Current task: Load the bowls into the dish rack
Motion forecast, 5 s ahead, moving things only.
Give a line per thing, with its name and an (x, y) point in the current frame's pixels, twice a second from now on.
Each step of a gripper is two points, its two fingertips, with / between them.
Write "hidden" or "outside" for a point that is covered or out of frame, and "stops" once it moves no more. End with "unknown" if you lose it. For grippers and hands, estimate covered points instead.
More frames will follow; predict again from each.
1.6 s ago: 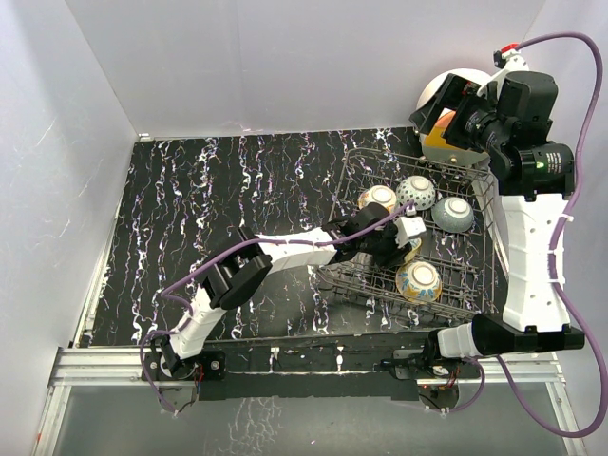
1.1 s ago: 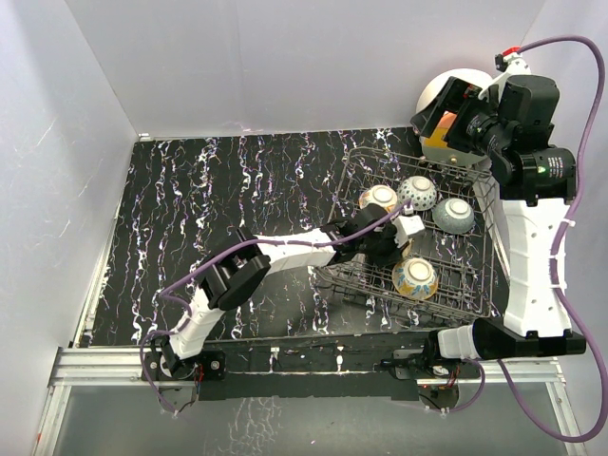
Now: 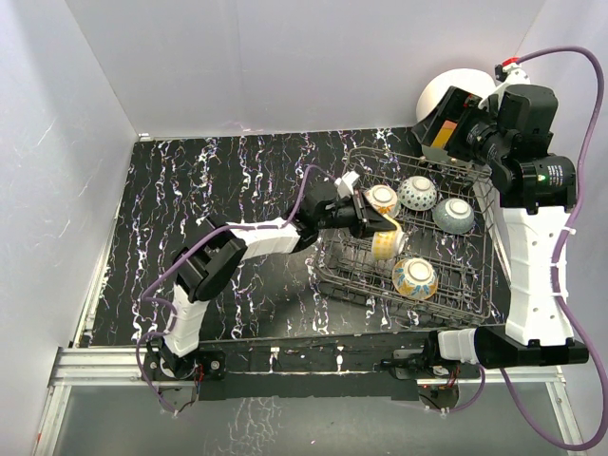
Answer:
yellow checkered bowl: (387, 238) (383, 247) (379, 254) (371, 257) (359, 260) (344, 258) (332, 258) (335, 256) stops
wire dish rack: (412, 234) (412, 234) (411, 234) (408, 234) (401, 234) (387, 234) (380, 234) (377, 234) stops
orange and blue patterned bowl: (415, 278) (415, 278) (415, 278) (412, 278) (404, 277) (387, 277) (375, 277) (372, 275) stops
white bowl with orange flowers: (380, 201) (380, 202) (380, 202) (376, 202) (370, 202) (362, 200) stops
white bowl with dark dots: (417, 193) (417, 193) (417, 193) (413, 192) (407, 192) (401, 193) (398, 195) stops
grey-green bowl: (453, 215) (453, 215) (453, 215) (450, 214) (444, 213) (435, 218) (429, 221) (428, 224) stops
robot's left gripper: (394, 229)/(395, 228) (386, 238)/(387, 236) (385, 239)/(386, 238) (372, 248)/(372, 245) (359, 253)/(364, 245) (342, 244)/(350, 236) (329, 247)/(341, 239) (322, 231)/(336, 226) (331, 229)/(343, 223) (344, 237)/(358, 237) (338, 246)/(354, 252)
robot's right gripper: (415, 127)/(452, 140) (415, 129)/(451, 142) (415, 129)/(451, 142) (412, 134)/(448, 147) (411, 136)/(447, 148) (409, 137)/(444, 150) (408, 138)/(443, 151) (406, 140)/(440, 153) (405, 142)/(440, 154) stops

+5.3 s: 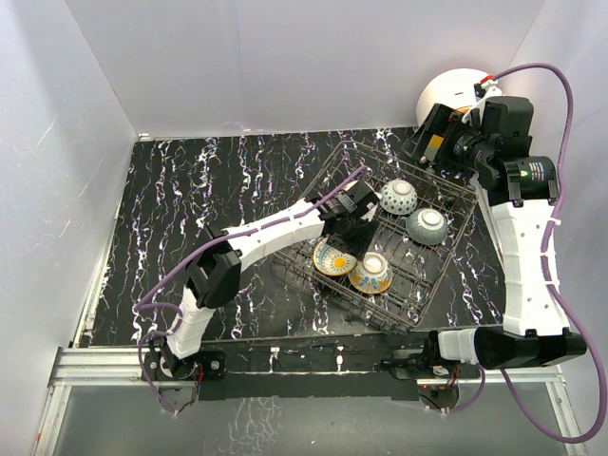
yellow checkered bowl: (334, 256) (333, 256) (330, 250) (334, 240) (362, 231) (358, 236) (350, 241) (338, 245) (327, 250) (322, 255) (323, 255)
robot's left gripper: (344, 252)/(360, 259) (342, 258)/(358, 265) (348, 260)/(350, 261) (348, 232)/(350, 232) (368, 223)/(370, 223) (364, 229)/(365, 228) (349, 233)/(351, 230) (329, 237)/(334, 230) (309, 240)/(318, 232) (294, 235)/(315, 226) (278, 203)/(311, 195)

